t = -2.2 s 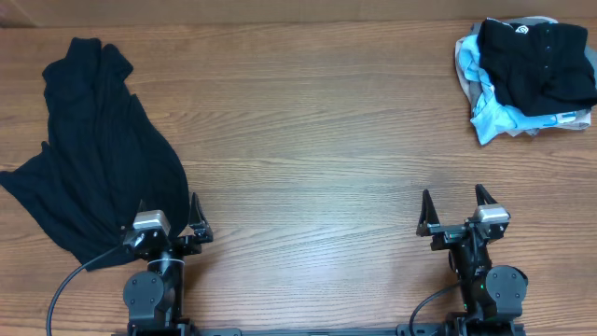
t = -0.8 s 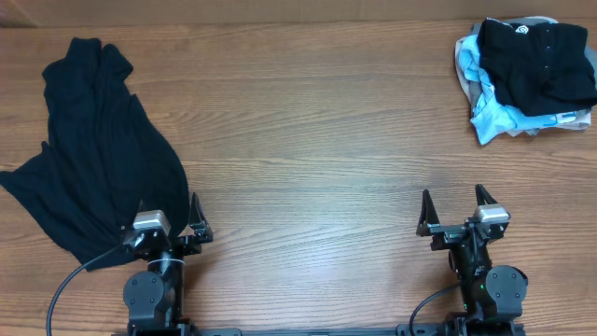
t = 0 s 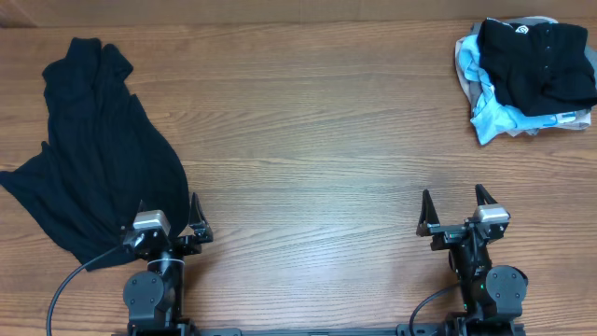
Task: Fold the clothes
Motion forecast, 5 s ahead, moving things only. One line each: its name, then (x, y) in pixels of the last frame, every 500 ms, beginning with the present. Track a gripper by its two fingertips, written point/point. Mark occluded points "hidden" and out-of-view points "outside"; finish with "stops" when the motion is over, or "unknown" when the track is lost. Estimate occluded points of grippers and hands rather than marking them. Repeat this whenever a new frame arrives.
black t-shirt: (99, 162) (99, 162) (99, 162) (99, 162) (99, 162) (99, 162) (99, 162) (99, 162) (99, 162) (111, 155) (164, 143)
robot's left gripper: (144, 201)/(193, 193) (144, 201)/(193, 193) (144, 201)/(193, 193) (144, 201)/(193, 193) (142, 200)/(192, 193) (141, 173)/(194, 166) (172, 153)/(217, 151) (170, 191)/(208, 184) (169, 197)/(205, 190) (192, 178)/(192, 178) (266, 146)/(266, 146)
robot's right gripper: (422, 194)/(473, 186) (422, 194)/(473, 186) (422, 194)/(473, 186) (423, 192)/(474, 185) (422, 190)/(473, 182) (414, 163)/(463, 152) (387, 143)/(424, 137) (385, 145)/(420, 141) (390, 144)/(420, 141) (395, 143)/(419, 141) (396, 139)/(421, 137)

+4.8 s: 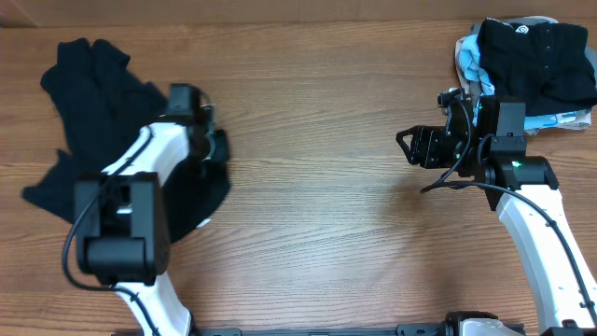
black t-shirt: (126, 149) (220, 133) (236, 131) (253, 129) (253, 129) (253, 129) (253, 129) (253, 129) (253, 129) (254, 129) (263, 129)
robot's left gripper: (224, 156)/(224, 156) (313, 100)/(314, 100) (322, 63)/(360, 74) (174, 49)/(219, 40) (135, 66)/(181, 51) (142, 68)/(187, 54) (145, 69)/(190, 55) (147, 69)/(192, 55) (150, 71)/(195, 58) (156, 79)/(199, 66) (157, 81)/(200, 68)
robot's right gripper: (396, 142)/(420, 140) (423, 127)/(447, 131) (430, 126)/(457, 134) (345, 162)/(372, 157) (326, 187)/(350, 181) (314, 202)/(331, 192) (311, 193)/(327, 181) (311, 203)/(328, 183) (316, 195)/(328, 180) (322, 192)/(323, 192) (357, 182)/(357, 182)

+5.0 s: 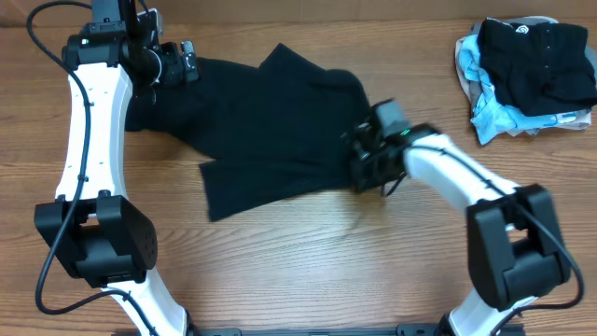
black t-shirt: (263, 129) (312, 120) (312, 120) (312, 120) (312, 120) (312, 120) (307, 121) (295, 121) (293, 121) (294, 122) (299, 121)
robot's left gripper: (157, 81)/(200, 68) (158, 91)/(201, 80) (153, 128)/(195, 117) (158, 144)/(192, 125) (162, 162)/(182, 144) (153, 158)/(166, 145) (158, 151)/(158, 151) (125, 99)/(125, 99) (123, 93)/(123, 93) (126, 96)/(126, 96) (127, 99)/(127, 98)
robot's right gripper: (357, 182)/(357, 182) (429, 136)/(431, 137) (416, 137)/(433, 143) (401, 139)/(426, 145) (383, 144)/(410, 146) (383, 145)/(410, 146) (381, 146)/(407, 149) (383, 160)/(409, 166) (340, 193)/(366, 193) (341, 201)/(367, 201) (351, 186)/(361, 186)

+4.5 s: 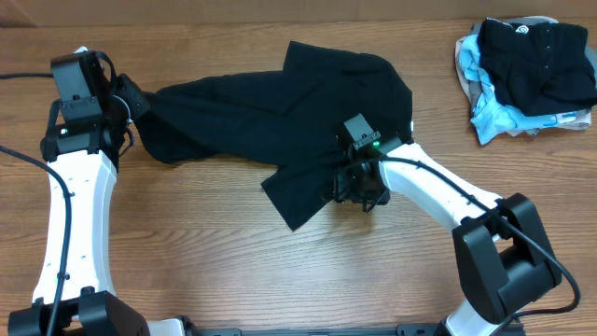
black t-shirt: (294, 122) (299, 121) (303, 119) (304, 121) (302, 121) (302, 121) (302, 121) (302, 121) (297, 114) (266, 90) (273, 68)
robot's left gripper: (126, 96)/(126, 96) (127, 99)/(127, 98) (127, 100)/(127, 100) (130, 107)/(130, 106) (138, 104)/(138, 104) (138, 104)/(138, 104) (138, 104)/(139, 104) (139, 106)/(139, 106) (123, 98)/(124, 98) (63, 70)/(63, 70) (55, 61)/(55, 61)
robot's right gripper: (341, 201)/(367, 201) (351, 186)/(361, 186) (397, 182)/(397, 182) (379, 184)/(394, 187) (320, 212)/(344, 198) (323, 228)/(345, 209) (315, 239)/(337, 216) (332, 226)/(334, 224) (372, 149)/(372, 149) (480, 63)/(480, 63) (496, 60)/(496, 60)

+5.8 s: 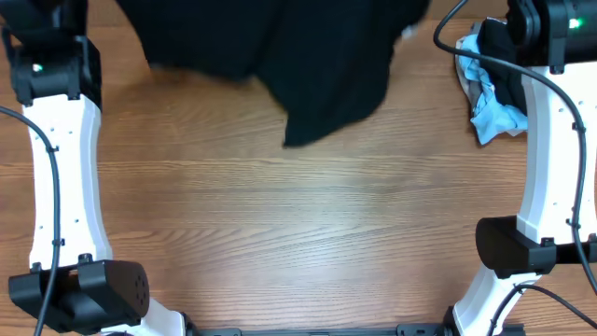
black t-shirt: (285, 33) (285, 4) (281, 12) (278, 9) (276, 3) (283, 8) (298, 49) (306, 75) (301, 92) (300, 138) (302, 157)
robot's left gripper: outside outside outside outside outside outside (127, 38)/(127, 37) (143, 92)/(143, 92) (146, 121)/(146, 121) (157, 186)/(158, 186) (176, 218)/(176, 218)
robot's right gripper: outside outside outside outside outside outside (447, 10)/(447, 10) (451, 58)/(451, 58) (450, 108)/(451, 108) (453, 203)/(453, 203) (437, 236)/(438, 237)

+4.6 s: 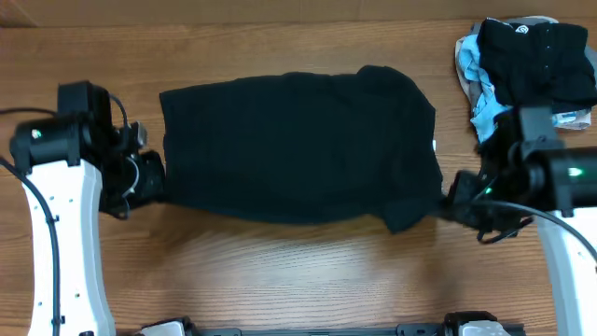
black t-shirt: (300, 147) (302, 160) (300, 151) (300, 148) stops
robot's left gripper: (160, 196)/(160, 196) (176, 212)/(176, 212) (162, 184)/(162, 184) (165, 193)/(165, 193) (168, 193)/(168, 193) (158, 184)/(172, 175) (143, 165)/(178, 147) (138, 87)/(172, 79) (148, 81)/(177, 77) (154, 92)/(180, 89) (159, 94)/(178, 92)
robot's right gripper: (450, 220)/(451, 220) (435, 230)/(436, 230) (426, 188)/(426, 188) (418, 158)/(418, 158) (415, 144)/(415, 144) (408, 149)/(416, 149) (398, 150)/(436, 150) (403, 106)/(444, 102) stops

